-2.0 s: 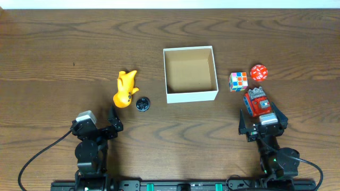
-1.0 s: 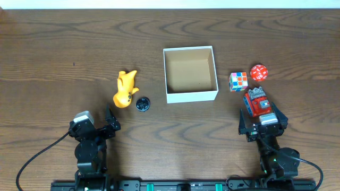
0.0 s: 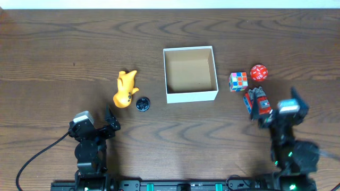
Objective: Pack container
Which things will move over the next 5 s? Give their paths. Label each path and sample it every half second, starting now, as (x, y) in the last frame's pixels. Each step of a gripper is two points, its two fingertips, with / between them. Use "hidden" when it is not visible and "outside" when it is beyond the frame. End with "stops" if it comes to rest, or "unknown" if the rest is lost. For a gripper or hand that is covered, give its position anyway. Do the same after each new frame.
red toy truck: (257, 102) (257, 102) (257, 102) (257, 102) (257, 102) (257, 102) (257, 102) (259, 100) (259, 100) (260, 91) (232, 72)
robot's right gripper: (255, 90)/(290, 86) (251, 56)/(284, 49) (257, 65)/(288, 56) (253, 85)/(282, 75) (249, 95)/(275, 88) (246, 102)/(270, 96) (248, 105)/(272, 101) (251, 102)/(270, 99) (252, 101)/(269, 98) (250, 92)/(267, 89) (231, 69)/(249, 65)

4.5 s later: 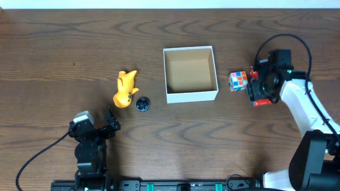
red toy truck: (260, 91) (232, 72) (205, 54) (198, 60) (195, 73) (196, 79) (198, 80) (201, 74) (202, 73) (202, 73) (202, 76)
robot's right gripper: (250, 92)/(267, 89) (231, 69)/(249, 65) (193, 53)/(210, 47) (184, 64)/(201, 60) (189, 75)/(206, 71) (186, 82)/(204, 78) (188, 79)/(205, 76) (194, 74)/(211, 70) (194, 74)/(211, 71) (194, 74)/(211, 71) (193, 77)/(211, 74)

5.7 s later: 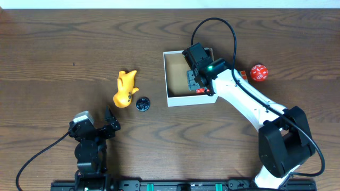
red toy truck: (202, 79) (202, 80) (202, 80) (201, 80) (198, 80) (195, 80) hidden hidden hidden hidden (193, 83)
robot's right gripper: (195, 80)/(212, 77) (195, 81)/(212, 78) (194, 81)/(212, 78) (193, 81)/(212, 78) (192, 79)/(212, 77) (189, 80)/(207, 76) (184, 79)/(195, 76) (177, 88)/(185, 84) (180, 90)/(188, 87) (183, 88)/(191, 84) (183, 87)/(191, 83)

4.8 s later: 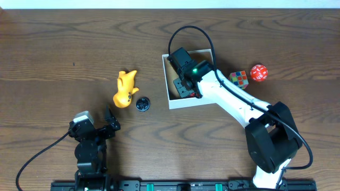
red toy truck: (193, 83) (193, 83) hidden hidden hidden (202, 82) (204, 82) stops
robot's right gripper: (185, 87)/(193, 83) (184, 90)/(192, 86) (188, 90)/(196, 86) (185, 89)/(193, 85) (178, 86)/(186, 82) (188, 87)/(195, 83) (182, 84)/(190, 79) (212, 61)/(235, 55) (237, 76)/(259, 74) (233, 83)/(252, 79) (234, 86)/(247, 83)

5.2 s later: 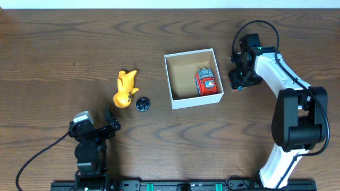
multicolored puzzle cube: (240, 81) (233, 63) (199, 67) (187, 78) (185, 81) (185, 83) (184, 86) (184, 88) (182, 89) (181, 92) (182, 95)
robot's right gripper: (234, 86)/(247, 83) (232, 66)/(247, 63) (194, 73)/(208, 64) (185, 87)/(195, 76) (186, 89)/(193, 76) (188, 93)/(193, 80) (188, 94)/(192, 80) (186, 95)/(189, 81) (185, 95)/(186, 80) (182, 100)/(182, 85) (182, 103)/(181, 80)

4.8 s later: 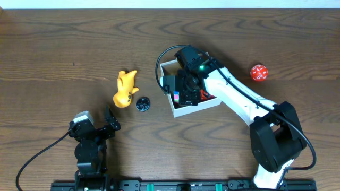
robot's right gripper: (182, 103)/(182, 82) (173, 90)/(179, 69) (146, 96)/(153, 77) (185, 72)/(201, 61) (239, 62)/(261, 61) (250, 72)/(271, 73) stops

